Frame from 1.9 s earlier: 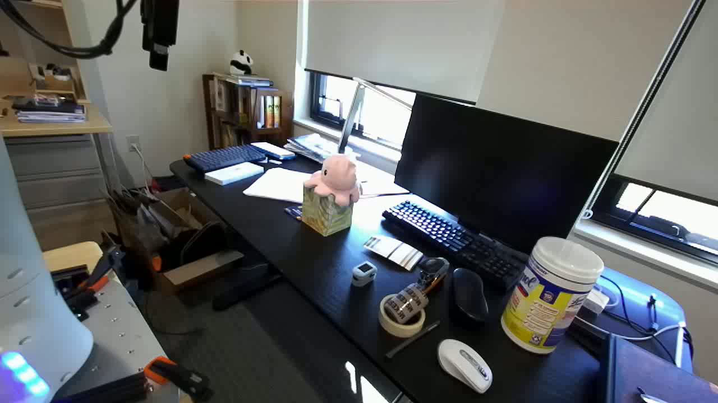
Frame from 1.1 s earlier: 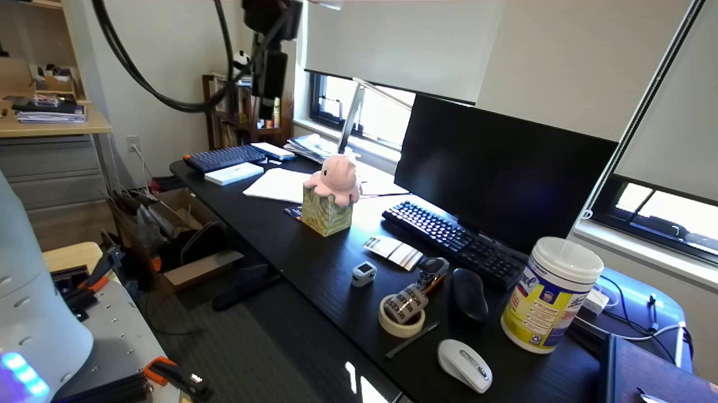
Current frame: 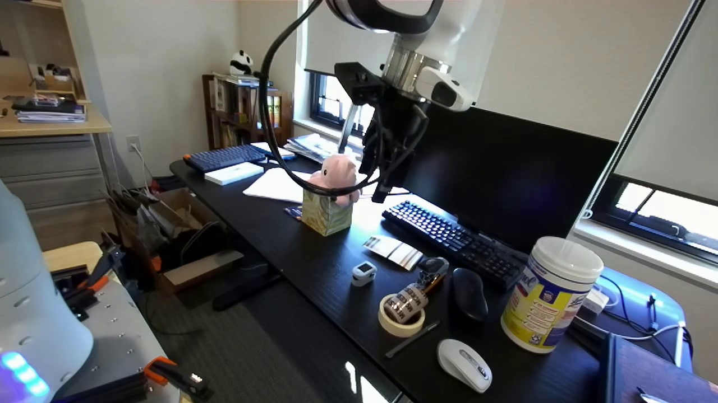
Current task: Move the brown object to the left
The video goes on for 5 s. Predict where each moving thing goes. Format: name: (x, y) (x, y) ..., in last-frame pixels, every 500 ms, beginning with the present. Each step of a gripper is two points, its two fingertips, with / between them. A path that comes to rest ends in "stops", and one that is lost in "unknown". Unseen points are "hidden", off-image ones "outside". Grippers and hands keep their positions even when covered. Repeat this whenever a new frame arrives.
brown spice jar: (406, 303) (406, 303) (406, 303) (406, 303) (406, 303) (406, 303) (405, 303) (405, 303) (389, 270) (315, 232) (304, 234)
gripper: (376, 201)/(364, 176) (392, 265)/(369, 242) (407, 285)/(380, 264) (419, 299)/(386, 276) (420, 310)/(390, 284) (417, 316)/(392, 287) (414, 313)/(400, 297) (415, 313)/(402, 299) (403, 277)/(386, 266) (328, 234)/(310, 229) (318, 237)/(300, 232)

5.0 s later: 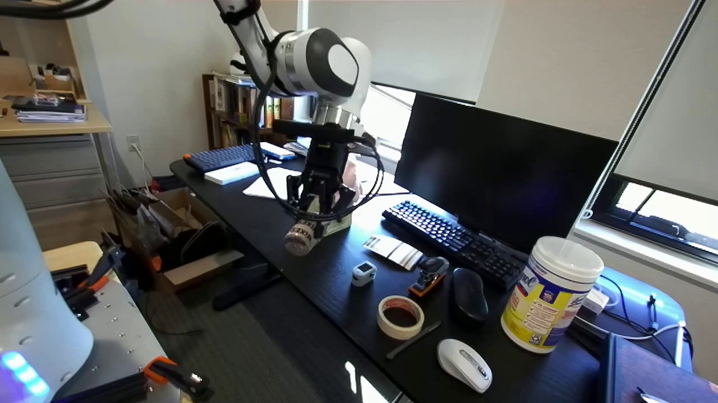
brown spice jar: (304, 234) (254, 221) (225, 210) (231, 200) (253, 181) (281, 186) (287, 191) stops
gripper: (318, 237)/(300, 232) (238, 245)/(226, 237) (233, 204)/(222, 199) (234, 207)/(224, 201) (261, 180)/(251, 175) (288, 188)/(279, 184) (293, 195)/(284, 192) (291, 198)/(283, 193) (294, 193)/(279, 184) (269, 177)/(247, 169) (258, 171)/(231, 164)

